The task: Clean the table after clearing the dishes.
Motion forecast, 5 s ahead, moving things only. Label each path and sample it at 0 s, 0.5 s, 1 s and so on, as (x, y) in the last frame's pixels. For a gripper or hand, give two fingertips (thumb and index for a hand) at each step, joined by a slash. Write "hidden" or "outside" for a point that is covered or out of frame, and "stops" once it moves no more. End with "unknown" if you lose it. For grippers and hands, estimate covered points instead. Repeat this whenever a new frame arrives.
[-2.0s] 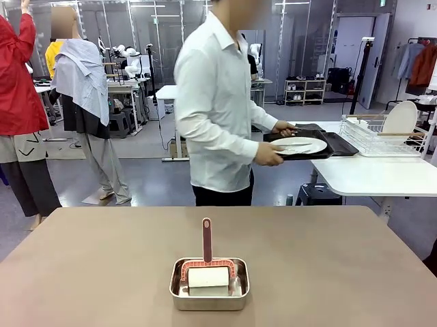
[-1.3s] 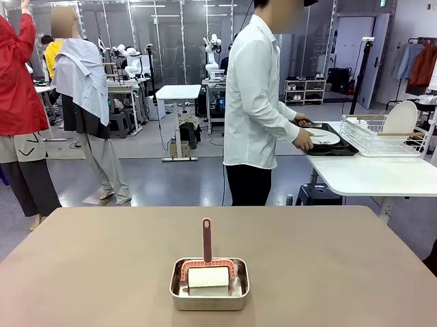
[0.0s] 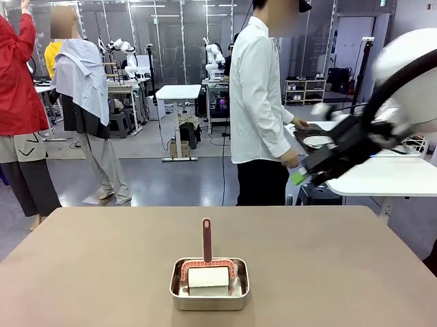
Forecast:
pink lint roller: (208, 259) (208, 259) (208, 259) (208, 259) (208, 259) (208, 259) (208, 259) (208, 259) (208, 258) (219, 253) (247, 243)
dark dish cloth: (309, 127) hidden hidden hidden (335, 113) hidden hidden hidden hidden hidden hidden
robot's right gripper: (314, 185)/(296, 180) (279, 203)/(262, 212) (279, 204)/(262, 212) (265, 207)/(257, 222) (230, 211)/(230, 227) (219, 222)/(221, 235) (213, 236)/(214, 248) (209, 244)/(210, 247) (211, 244)/(211, 246) (209, 238)/(208, 241) (235, 207)/(232, 208)

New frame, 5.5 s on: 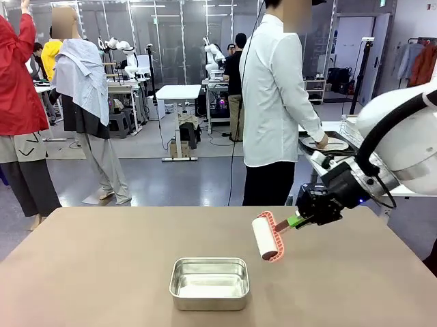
pink lint roller: (275, 233) (276, 232) (274, 234) (288, 239) (302, 243) (325, 245) (363, 246) (394, 242) (407, 230) (408, 222) (407, 222)
white plate: (325, 143) (325, 143) (325, 143) (325, 143) (325, 143) (325, 143) (325, 143) (325, 143) (325, 143) (323, 137) (321, 126)
small utensil: (326, 144) (328, 108) (321, 101) (323, 102) (325, 103) (341, 103) (355, 113) (359, 120) stops
dark dish cloth: hidden (322, 117) (327, 104) (322, 101) (318, 97) (308, 98) (301, 102) hidden hidden (309, 112) (314, 112)
hand on the left: (326, 143)/(322, 148) (324, 110)/(323, 113) (317, 104)/(319, 106) (320, 104)/(322, 108) (324, 105)/(324, 109) (341, 102)/(342, 107) (354, 107)/(356, 112) (350, 115)/(349, 120) (341, 131)/(339, 137) (334, 135)/(332, 142) (328, 122)/(326, 129)
hand on the right: outside outside (325, 100)/(324, 104) (319, 96)/(319, 101) (313, 92)/(314, 97) outside outside outside outside outside outside
robot's right gripper: (294, 226)/(290, 224) (295, 226)/(290, 223) (293, 229)/(288, 226) (288, 234)/(283, 230) (305, 237)/(300, 233) (338, 237)/(332, 233) (376, 234)/(369, 232) (408, 231)/(401, 231) (418, 210)/(409, 209) (421, 207)/(412, 206) (421, 207)/(412, 207)

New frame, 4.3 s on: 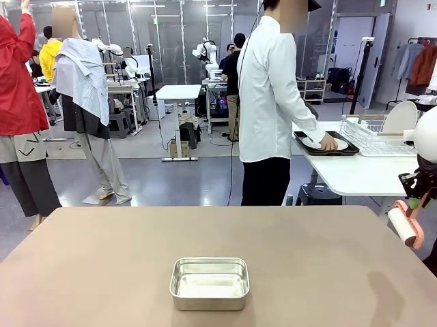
pink lint roller: (408, 221) (408, 223) (405, 220) (401, 217) (321, 212) (266, 244) (257, 248) (242, 250) (216, 258) (213, 261) (217, 261)
white plate: (325, 143) (321, 127) (320, 125) (320, 123) hidden hidden hidden hidden hidden hidden hidden
dark dish cloth: (309, 112) (309, 112) (322, 112) (334, 112) hidden hidden hidden hidden hidden hidden hidden
hand on the left: (336, 143)/(335, 149) (330, 123)/(328, 130) (326, 119)/(324, 126) (323, 115)/(320, 123) outside outside outside outside outside outside outside
hand on the right: outside outside outside (323, 112)/(328, 112) (311, 101)/(315, 103) outside outside outside outside outside outside
robot's right gripper: (421, 206)/(412, 205) (421, 207)/(412, 207) (421, 207)/(412, 207) (413, 202)/(405, 202) (328, 196)/(323, 201) (264, 235)/(263, 243) (264, 235)/(263, 242) (245, 231)/(245, 239) (213, 243)/(213, 250) (213, 243)/(213, 249) (218, 244)/(217, 251)

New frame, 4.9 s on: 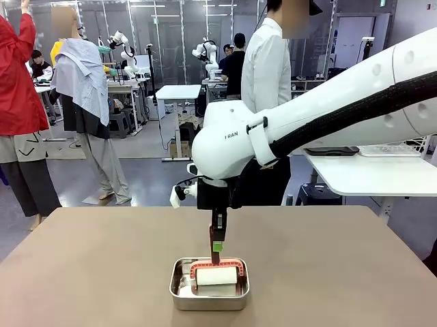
hand on the left: outside outside (286, 164)/(279, 168) (237, 170)/(230, 175) (189, 177)/(182, 182) (184, 183)/(179, 189) (191, 190)/(186, 197) (197, 197)/(193, 204) (182, 199)/(178, 207) (174, 200)/(171, 208) (168, 200)/(165, 208)
hand on the right: outside outside outside outside (251, 172)/(253, 177) (255, 181)/(258, 186) (261, 191)/(264, 197) (266, 202)/(271, 208) (255, 201)/(259, 208) (248, 201)/(252, 208) (243, 201)/(247, 208)
robot's right gripper: (217, 246)/(217, 250) (218, 234)/(216, 253) (218, 233)/(216, 252) (216, 230)/(215, 249) (217, 230)/(215, 249) (217, 230)/(215, 249) (239, 180)/(229, 185) (323, 153)/(312, 138) outside outside outside

